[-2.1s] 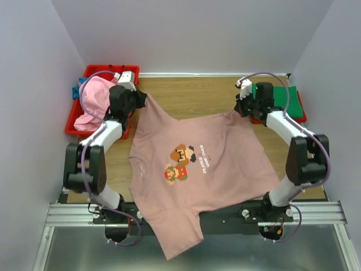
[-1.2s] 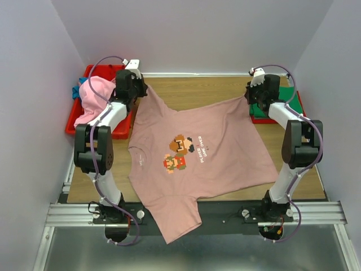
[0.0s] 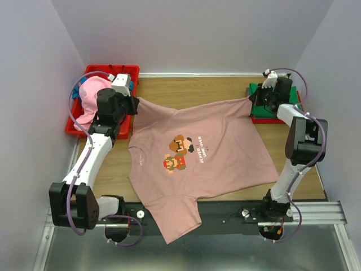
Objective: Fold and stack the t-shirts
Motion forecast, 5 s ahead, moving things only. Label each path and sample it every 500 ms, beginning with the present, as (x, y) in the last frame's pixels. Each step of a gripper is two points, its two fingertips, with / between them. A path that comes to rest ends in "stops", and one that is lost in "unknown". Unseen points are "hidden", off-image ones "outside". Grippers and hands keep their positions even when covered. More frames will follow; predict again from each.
robot's left gripper: (138, 99)/(138, 99) (140, 106)/(140, 106) (139, 114)/(139, 114) (140, 121)/(140, 121) (140, 125)/(140, 125) (140, 124)/(140, 124) (141, 120)/(141, 120) (141, 120)/(141, 120) (140, 121)/(140, 121) (140, 123)/(140, 123) (142, 129)/(142, 129)
robot's right gripper: (250, 97)/(250, 97) (251, 97)/(251, 97) (251, 99)/(251, 99) (252, 102)/(252, 102) (250, 104)/(250, 104) (248, 94)/(248, 94) (245, 93)/(245, 93) (237, 100)/(237, 100) (241, 96)/(241, 96) (243, 106)/(243, 106) (246, 110)/(246, 110)

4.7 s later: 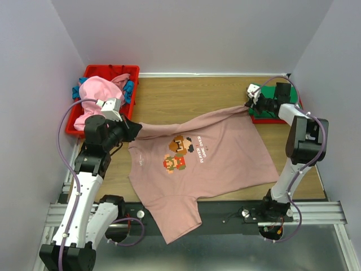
robot's left gripper: (141, 125)/(141, 125) (143, 133)/(143, 133) (143, 138)/(143, 138) (143, 140)/(143, 140) (142, 142)/(142, 142) (141, 143)/(141, 143) (140, 144)/(140, 144) (141, 145)/(141, 145) (142, 148)/(142, 148) (140, 153)/(146, 153) (156, 149)/(165, 149)
robot's right gripper: (245, 105)/(245, 105) (246, 112)/(246, 112) (248, 116)/(248, 116) (250, 118)/(250, 118) (253, 121)/(253, 121) (253, 124)/(253, 124) (252, 125)/(252, 125) (253, 127)/(253, 127) (259, 127)/(265, 118) (254, 132)/(262, 121) (249, 134)/(256, 124)

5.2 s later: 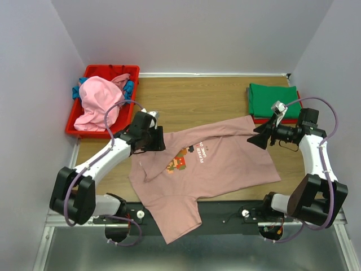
robot's left gripper: (155, 147)/(165, 147) (158, 149)/(161, 149) (166, 151)/(166, 151) (177, 168)/(177, 168) (174, 160)/(182, 163) (161, 157)/(171, 156) (169, 156)/(177, 156) (183, 146)/(191, 148) (183, 148)/(189, 150) (183, 148)/(186, 149) (184, 149)/(184, 149)
robot's right gripper: (248, 139)/(253, 130) (247, 140)/(253, 132) (247, 140)/(253, 132) (247, 140)/(253, 132) (251, 137)/(258, 134) (255, 130)/(261, 130) stops

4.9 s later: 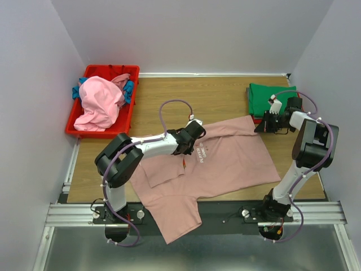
robot's left gripper: (184, 149)/(184, 149) (182, 151)/(182, 151) (184, 150)/(184, 150) (166, 142)/(178, 144) (135, 153)/(146, 145) (130, 155)/(139, 147) (131, 154)/(134, 152) (123, 151)/(126, 149) (133, 148)/(138, 145) (135, 150)/(135, 150) (130, 155)/(130, 155)
robot's right gripper: (255, 130)/(255, 130) (257, 128)/(257, 128) (258, 129)/(258, 129) (256, 122)/(264, 120) (241, 129)/(247, 124) (239, 130)/(243, 127) (239, 130)/(243, 127) (238, 129)/(242, 126) (237, 125)/(241, 123) stops

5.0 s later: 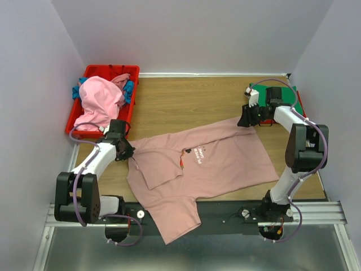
dusty pink printed t-shirt: (195, 164) (192, 164) (193, 162) (194, 159) (196, 155) stops
robot's left gripper: (130, 155)/(130, 155) (124, 156)/(124, 156) (124, 156)/(124, 156) (126, 155)/(126, 155) (129, 146)/(132, 144) (129, 126)/(141, 124) (179, 154)/(187, 163) (188, 219)/(195, 231) (178, 231)/(183, 239) (173, 228)/(178, 235) (173, 228)/(175, 230)
robot's right gripper: (237, 125)/(241, 123) (236, 118)/(238, 118) (235, 117)/(235, 117) (237, 111)/(238, 111) (236, 107)/(237, 107) (229, 101)/(235, 98) (233, 128)/(240, 119) (241, 134)/(249, 127) (240, 137)/(247, 130) stops

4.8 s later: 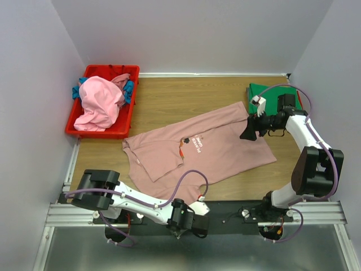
robot's left gripper: (173, 227)/(175, 231) (173, 228)/(174, 229) (174, 228)/(174, 228) (174, 227)/(174, 227) (178, 224)/(178, 224) (182, 210)/(182, 210) (181, 209)/(181, 209) (181, 208)/(181, 208) (180, 206)/(180, 206) stops
robot's right gripper: (240, 137)/(247, 130) (240, 137)/(247, 130) (240, 137)/(247, 130) (240, 137)/(247, 130) (243, 139)/(250, 132) (263, 153)/(270, 146) (270, 155)/(276, 151) (268, 156)/(275, 154) (270, 159)/(278, 158) (271, 160)/(275, 159) (270, 160)/(270, 160)

